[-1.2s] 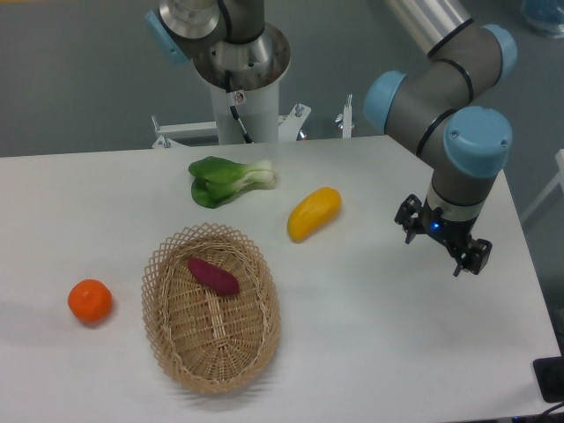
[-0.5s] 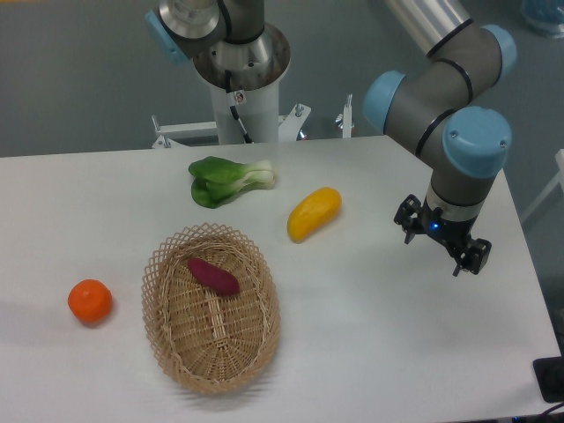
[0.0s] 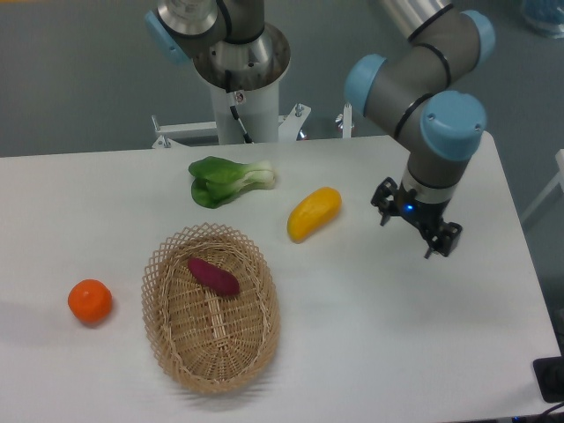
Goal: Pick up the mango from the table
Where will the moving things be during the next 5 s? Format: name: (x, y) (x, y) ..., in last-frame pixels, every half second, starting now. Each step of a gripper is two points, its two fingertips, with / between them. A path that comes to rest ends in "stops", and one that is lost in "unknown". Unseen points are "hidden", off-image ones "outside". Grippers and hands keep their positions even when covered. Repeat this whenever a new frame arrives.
yellow mango: (315, 213) (315, 213) (315, 213) (315, 213) (315, 213) (315, 213) (316, 214) (328, 218) (351, 231) (376, 246) (412, 263)
gripper: (429, 253)/(388, 224) (384, 230)/(349, 201) (351, 214)/(318, 185) (330, 216)/(298, 187) (327, 221)/(294, 194) (323, 227)/(290, 202) (321, 223)/(296, 204) (326, 221)/(314, 212) (349, 238)/(336, 229) (382, 250)/(366, 241) (419, 267)/(403, 257)

